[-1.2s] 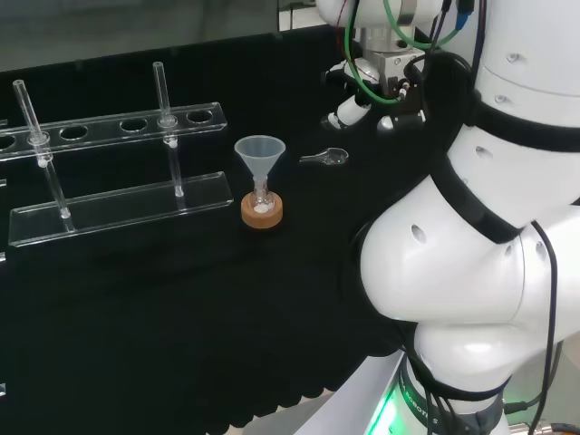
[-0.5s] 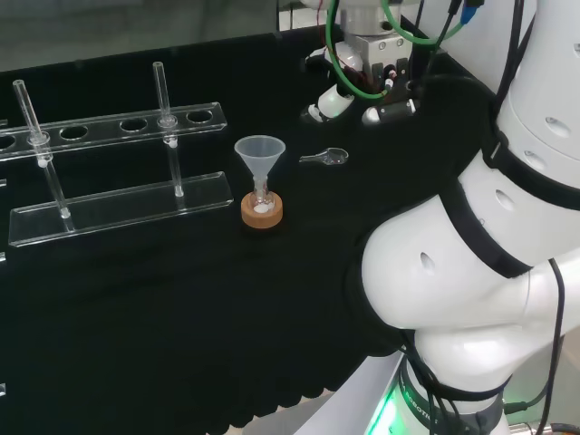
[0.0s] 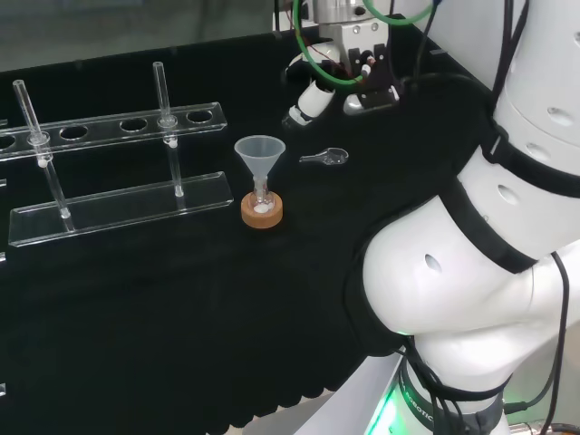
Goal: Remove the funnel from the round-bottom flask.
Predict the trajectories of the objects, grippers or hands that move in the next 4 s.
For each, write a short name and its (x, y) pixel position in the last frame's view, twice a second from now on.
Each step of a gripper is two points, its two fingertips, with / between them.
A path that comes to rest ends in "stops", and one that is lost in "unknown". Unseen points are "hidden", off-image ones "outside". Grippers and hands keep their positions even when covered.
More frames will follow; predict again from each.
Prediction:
translucent plastic funnel: (260, 159) (260, 159) (260, 159) (260, 159) (260, 159) (260, 159) (260, 159) (259, 156) (258, 144)
robot gripper: (285, 124)/(284, 77) (271, 134)/(274, 87) (256, 145)/(264, 97) (241, 155)/(254, 107) (235, 160)/(249, 114) (237, 165)/(251, 121) (243, 170)/(256, 132) (245, 169)/(258, 140) (245, 159)/(258, 130)

